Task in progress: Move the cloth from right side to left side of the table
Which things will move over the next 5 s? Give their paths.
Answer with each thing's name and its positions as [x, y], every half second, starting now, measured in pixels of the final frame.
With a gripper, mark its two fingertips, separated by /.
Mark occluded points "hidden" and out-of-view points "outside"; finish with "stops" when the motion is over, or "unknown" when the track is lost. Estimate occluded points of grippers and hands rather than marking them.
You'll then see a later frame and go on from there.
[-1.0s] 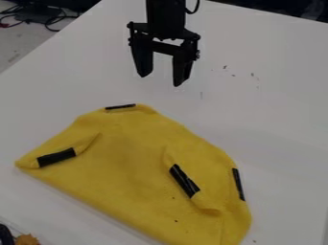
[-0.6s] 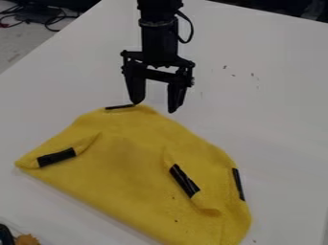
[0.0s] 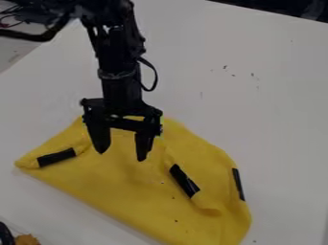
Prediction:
yellow cloth with black tape: [146, 172] [146, 172] [151, 169] [174, 156] [187, 149] [196, 147] [202, 147] [207, 148] [209, 150] [210, 151] [211, 152]
black robot gripper: [102, 152]/[141, 161] [103, 178]/[141, 183] [108, 172]/[145, 180] [131, 145]/[161, 158] [149, 127]/[172, 145] [162, 119]/[178, 139] [173, 118]/[182, 138] [185, 117]/[188, 139] [184, 106]/[188, 127] [179, 92]/[186, 111] [175, 78]/[186, 97]

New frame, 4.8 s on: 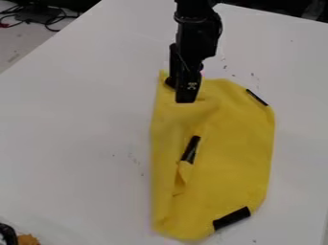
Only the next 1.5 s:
black robot gripper: [176, 84]/[186, 102] [166, 70]/[181, 90] [123, 63]/[152, 78] [73, 71]/[104, 82]

